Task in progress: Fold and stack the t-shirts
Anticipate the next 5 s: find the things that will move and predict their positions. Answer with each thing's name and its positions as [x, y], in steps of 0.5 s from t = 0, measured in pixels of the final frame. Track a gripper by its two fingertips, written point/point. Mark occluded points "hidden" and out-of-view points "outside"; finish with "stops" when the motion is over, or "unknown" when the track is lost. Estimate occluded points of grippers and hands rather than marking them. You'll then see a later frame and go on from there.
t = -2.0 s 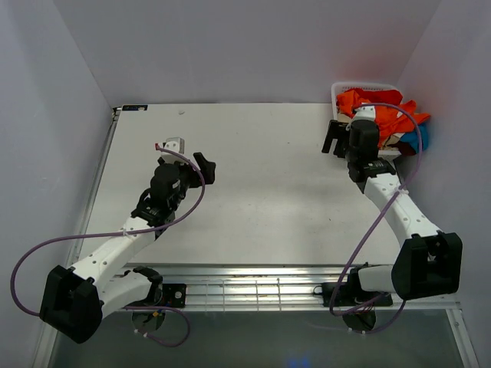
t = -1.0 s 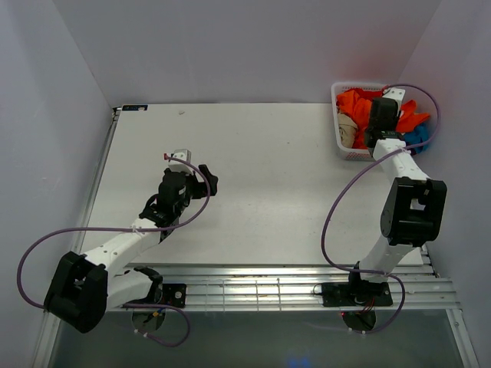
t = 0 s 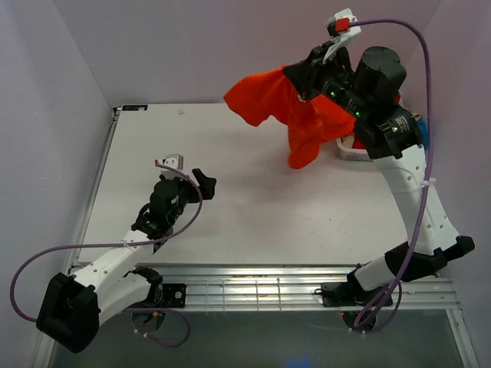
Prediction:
orange t-shirt: [295, 109] [262, 192] [273, 199] stops
robot's left gripper: [193, 181]/[215, 179] [179, 181]/[200, 177] [185, 194]/[200, 190] [194, 204]/[207, 200] [205, 201]/[205, 201] [200, 198]/[200, 198] [197, 197]/[197, 197] stops
robot's right gripper: [286, 68]/[286, 68] [319, 154]/[319, 154] [333, 180]/[360, 184] [328, 180]/[354, 184] [319, 181]/[346, 184] [285, 208]/[307, 204] [275, 213]/[297, 208] [259, 212]/[279, 204] [276, 215]/[288, 211] [272, 222]/[283, 218] [283, 217]/[283, 217]

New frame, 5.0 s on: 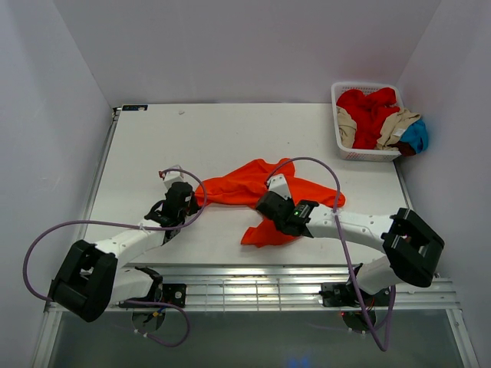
orange t-shirt: [273, 199] [260, 192] [261, 171] [265, 154] [283, 189] [280, 205] [268, 199] [266, 196] [266, 196] [265, 195] [263, 193]
robot's left gripper: [195, 199]/[195, 199] [168, 159]/[168, 159] [145, 135]/[145, 135] [132, 118]/[132, 118] [149, 135]/[149, 135] [197, 153]/[197, 153] [182, 135]/[195, 136] [191, 117]/[192, 117] [221, 196]/[221, 196] [213, 210]/[213, 210] [207, 205]/[207, 205]
robot's right gripper: [284, 216]/[284, 216] [322, 145]/[322, 145] [364, 92]/[364, 92] [424, 83]/[424, 83] [441, 89]/[441, 89] [336, 92]/[336, 92] [311, 103]/[336, 101] [326, 108]/[341, 108] [322, 162]/[322, 162] [320, 175]/[320, 175] [318, 174]/[318, 174]

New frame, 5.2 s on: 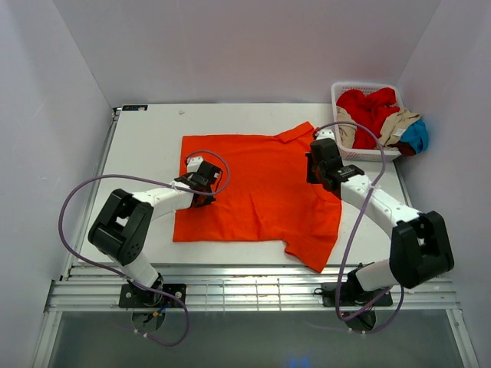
robot's left gripper: [203, 201]/[203, 201] [245, 180]/[245, 180] [281, 209]/[281, 209] [284, 219]/[284, 219] [284, 224]/[284, 224] [287, 228]/[287, 228] [287, 228]/[287, 228] [265, 190]/[288, 196] [196, 145]/[218, 143] [185, 136]/[205, 135] [178, 140]/[197, 139]
robot's right gripper: [312, 173]/[312, 173] [297, 149]/[297, 149] [288, 141]/[288, 141] [288, 141]/[288, 141] [287, 139]/[287, 139] [292, 121]/[292, 121] [297, 108]/[297, 108] [300, 118]/[315, 117] [303, 122]/[316, 121] [309, 125]/[320, 125] [307, 128]/[318, 128]

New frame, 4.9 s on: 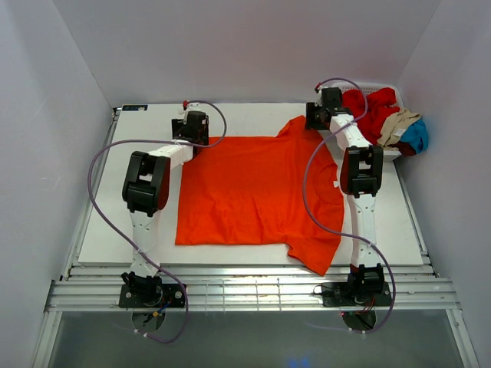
orange t-shirt: [265, 193] [265, 193] [265, 193] [264, 192] [260, 189] [258, 189] [257, 192] [256, 195] [256, 200] [256, 205] [257, 208]
robot's left gripper: [178, 138]/[198, 138] [178, 141]/[196, 140] [180, 138]/[197, 137] [183, 137]/[194, 136] [187, 135]/[187, 135] [185, 135]/[185, 135] [182, 132]/[182, 132] [178, 139]/[178, 139] [178, 160]/[178, 160] [176, 170]/[176, 170] [173, 174]/[173, 174]
robot's right gripper: [307, 127]/[317, 127] [307, 128]/[318, 128] [307, 128]/[320, 128] [316, 130]/[316, 130] [316, 130]/[316, 130] [310, 129]/[310, 129] [314, 115]/[314, 115] [316, 136]/[316, 136] [320, 145]/[320, 145] [323, 174]/[323, 174] [325, 177]/[325, 177]

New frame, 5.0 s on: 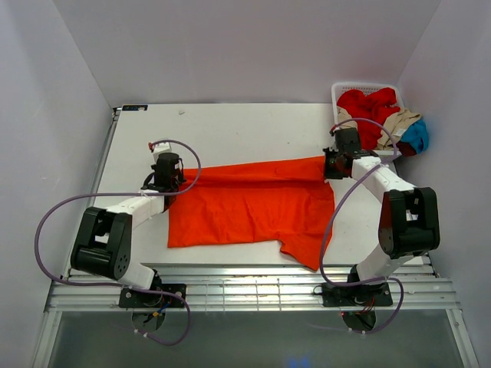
orange t-shirt: [257, 208] [257, 209] [257, 209] [257, 209] [257, 209] [257, 209] [258, 210] [258, 211] [258, 211] [257, 193] [261, 182]
robot's left gripper: [173, 174]/[173, 174] [162, 184]/[183, 177] [220, 158]/[220, 158] [255, 160]/[255, 160] [259, 168]/[259, 168] [272, 174]/[272, 174] [271, 182]/[271, 182] [240, 172]/[240, 172] [198, 184]/[198, 184] [197, 172]/[197, 172] [202, 158]/[202, 158]
robot's right gripper: [326, 176]/[326, 176] [323, 187]/[332, 187] [315, 167]/[325, 167] [317, 171]/[317, 171] [318, 176]/[318, 176] [315, 202]/[315, 202] [319, 215]/[329, 214] [315, 192]/[315, 192] [312, 184]/[312, 184] [306, 167]/[306, 167] [310, 156]/[311, 156]

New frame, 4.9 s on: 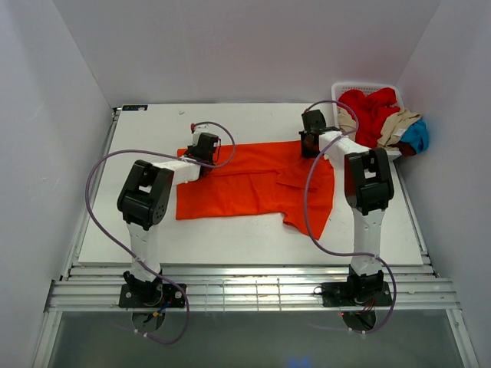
orange t-shirt: [261, 182] [261, 182] [261, 182] [261, 182] [261, 182] [261, 182] [261, 182] [261, 184] [261, 184] [258, 178] [258, 172]
robot's left gripper: [201, 162]/[201, 162] [181, 138]/[200, 134] [172, 208]/[185, 204] [173, 216]/[185, 211] [174, 219]/[187, 215] [175, 217]/[187, 214] [174, 218]/[186, 215] [177, 216]/[182, 215] [179, 211]/[179, 211] [178, 191]/[178, 191] [181, 175]/[181, 175]
robot's right gripper: [309, 157]/[309, 157] [319, 138]/[325, 138] [306, 207]/[313, 206] [304, 219]/[311, 219] [308, 227]/[315, 227] [307, 232]/[320, 232] [310, 231]/[310, 231] [314, 236]/[314, 236] [314, 224]/[314, 224] [318, 192]/[318, 192] [316, 171]/[316, 171]

